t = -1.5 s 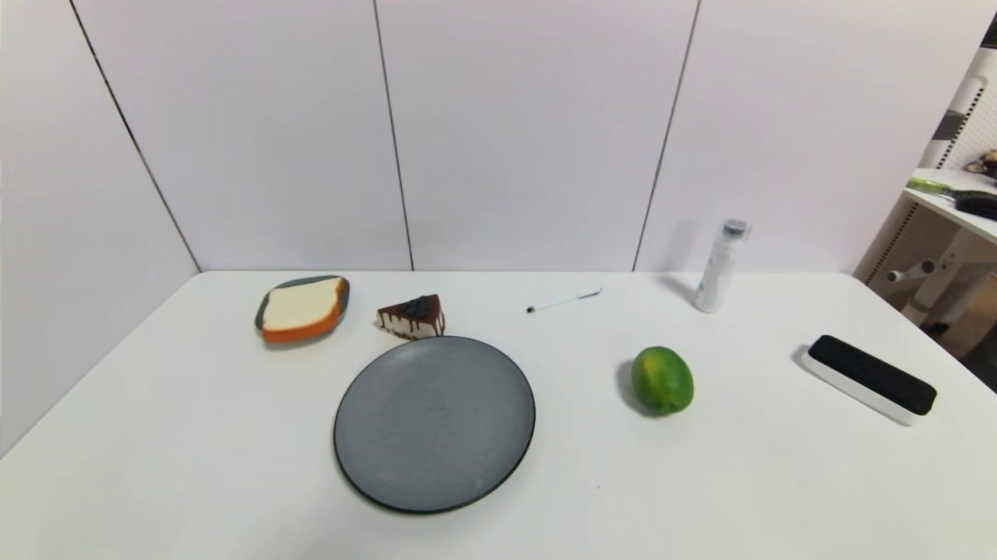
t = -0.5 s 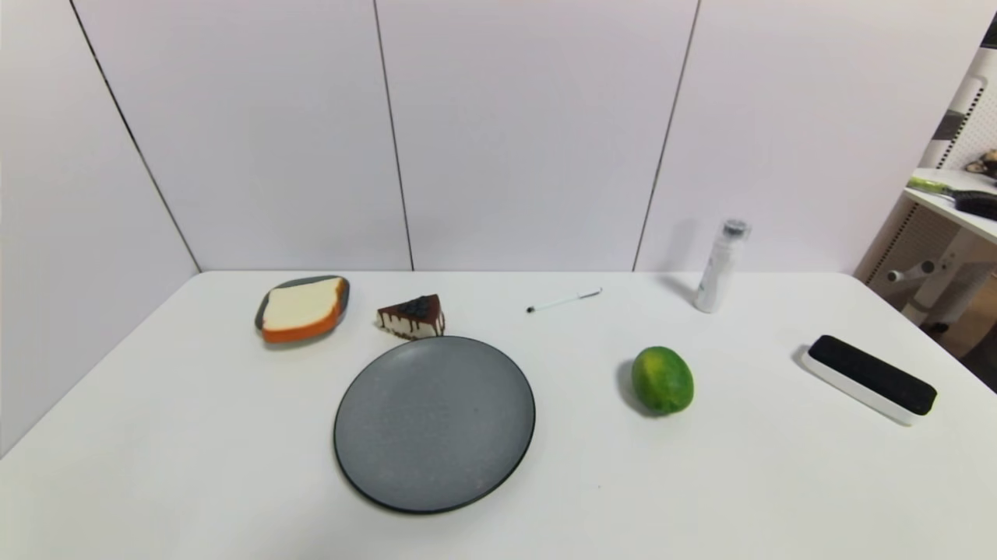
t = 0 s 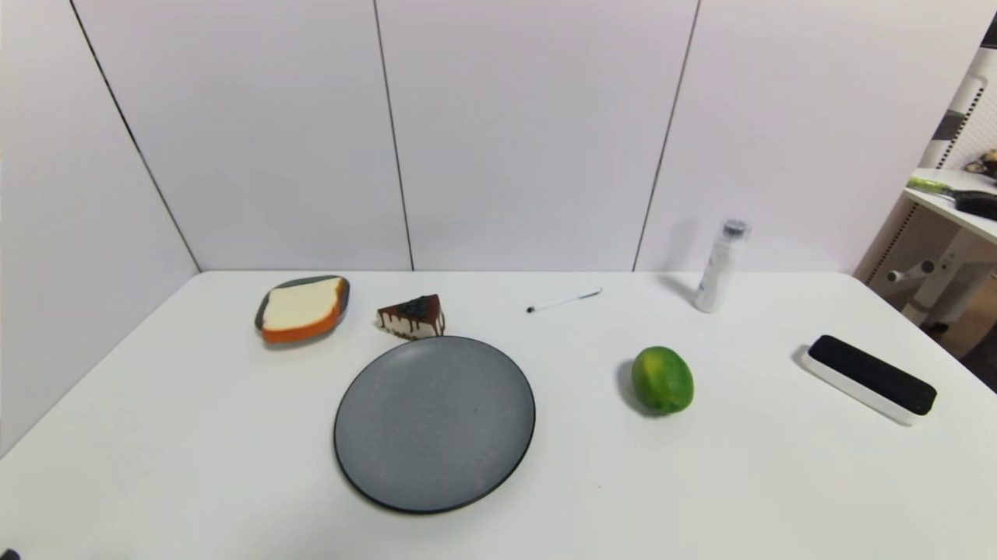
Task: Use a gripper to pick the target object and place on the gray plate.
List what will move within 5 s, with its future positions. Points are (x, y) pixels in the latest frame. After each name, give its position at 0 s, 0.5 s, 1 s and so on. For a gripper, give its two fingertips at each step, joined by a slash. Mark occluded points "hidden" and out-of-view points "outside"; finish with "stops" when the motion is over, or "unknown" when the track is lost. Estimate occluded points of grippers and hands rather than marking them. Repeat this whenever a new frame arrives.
slice of white bread: (304, 308) (304, 308) (304, 308) (304, 308) (304, 308) (304, 308) (304, 308) (304, 308) (304, 306) (303, 300) (298, 280)
robot's left gripper: outside outside (29, 152)/(132, 238) (170, 302)/(213, 379) (225, 311)/(258, 378) (252, 304)/(282, 366) (274, 300)/(302, 360) (285, 305)/(306, 350) (295, 324)/(299, 333) (292, 316)/(296, 325) (284, 297)/(289, 307)

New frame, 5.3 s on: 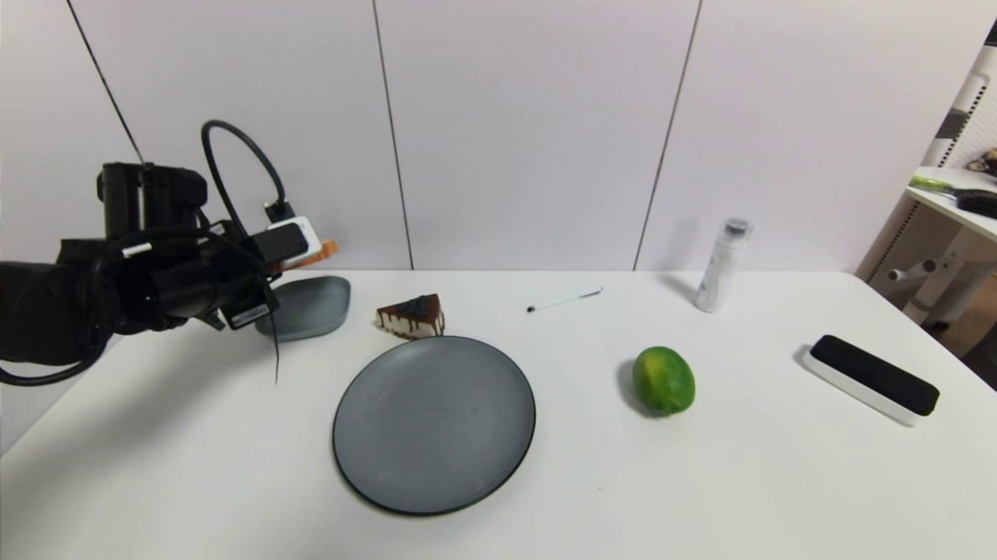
slice of white bread: (291, 252) (352, 180) (438, 266) (443, 306) (448, 346) (447, 385) (430, 412) stops
robot's left gripper: (271, 263)/(276, 273) (325, 172)/(334, 182) (414, 261)/(425, 267) (434, 367)/(447, 368) (428, 374)/(440, 371) (416, 373)/(462, 361) (399, 344)/(467, 327) (333, 235)/(414, 233) (123, 150)/(231, 181) outside/(113, 415) outside

